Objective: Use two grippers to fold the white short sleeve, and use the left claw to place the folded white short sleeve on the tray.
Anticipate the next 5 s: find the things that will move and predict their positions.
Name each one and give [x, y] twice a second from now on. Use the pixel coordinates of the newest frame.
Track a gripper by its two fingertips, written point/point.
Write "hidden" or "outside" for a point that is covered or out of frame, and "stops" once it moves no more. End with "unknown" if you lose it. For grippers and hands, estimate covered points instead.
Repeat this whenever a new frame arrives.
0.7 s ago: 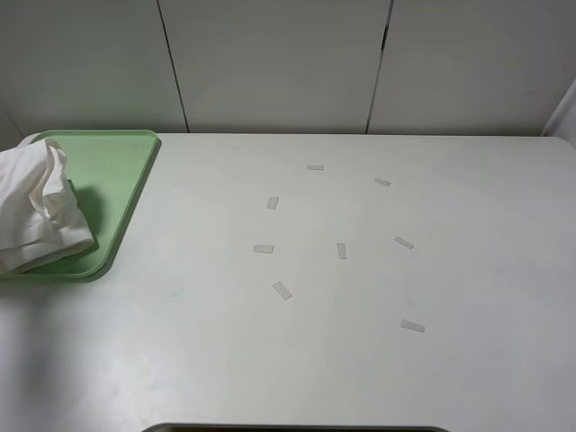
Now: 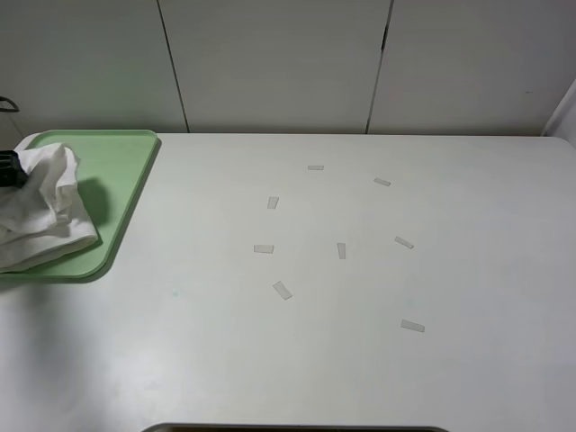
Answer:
white short-sleeve shirt: [40, 210] [44, 203] [45, 198] stops
left gripper: [27, 177]/[22, 186] [39, 171]/[32, 183] [46, 154]/[31, 160] [43, 110]/[35, 116] outside outside outside outside outside outside outside

